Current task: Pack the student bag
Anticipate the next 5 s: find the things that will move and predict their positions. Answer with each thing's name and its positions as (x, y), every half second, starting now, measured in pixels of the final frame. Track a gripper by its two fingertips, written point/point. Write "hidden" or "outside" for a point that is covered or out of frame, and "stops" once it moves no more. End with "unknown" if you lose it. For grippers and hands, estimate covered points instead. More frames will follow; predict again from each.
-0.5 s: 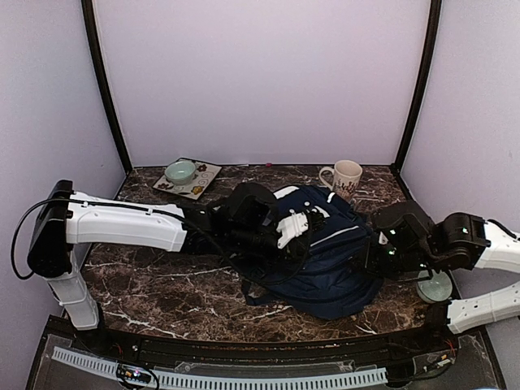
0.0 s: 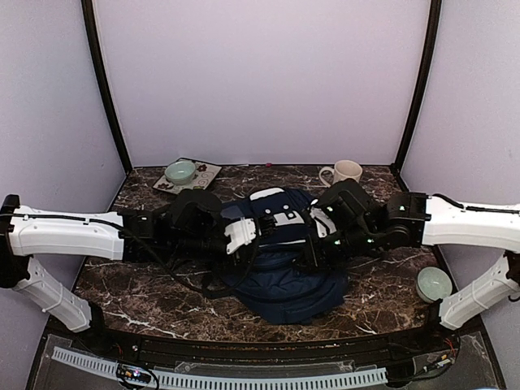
navy blue backpack: (279, 254) (266, 255) (252, 255) (243, 255) (237, 254) (235, 253) (224, 255) (221, 257) (218, 258) stops
robot's left gripper: (259, 251)/(260, 254) (231, 255)/(232, 257) (222, 238)/(230, 263) (227, 226)/(233, 249) (226, 235)/(233, 252) (227, 245)/(228, 248) (206, 244)/(207, 246) (203, 242)/(213, 262) (231, 247)/(238, 263) (228, 248)/(229, 250) (216, 250)/(217, 251)
robot's right gripper: (295, 266)/(296, 266) (281, 269)/(282, 269) (287, 263)/(288, 263) (253, 236)/(254, 235) (247, 240)/(248, 240) (250, 240)/(250, 240) (266, 234)/(267, 234) (264, 238)/(264, 238) (255, 240)/(256, 240) (263, 231)/(264, 231) (264, 230)/(264, 230)

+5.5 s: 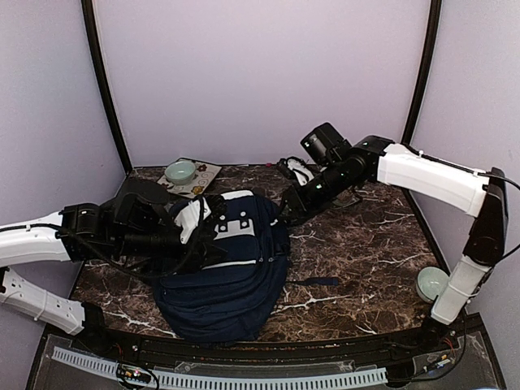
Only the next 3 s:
robot's left gripper: (217, 236)/(226, 254) (188, 208)/(211, 234) (130, 207)/(157, 218) (126, 213)/(152, 217) (121, 209)/(147, 212) stops
robot's right gripper: (277, 219)/(289, 217) (315, 204)/(333, 200) (345, 191)/(380, 196) (366, 195)/(398, 207) (378, 205)/(405, 224) (381, 206)/(410, 221) (408, 208)/(436, 219)

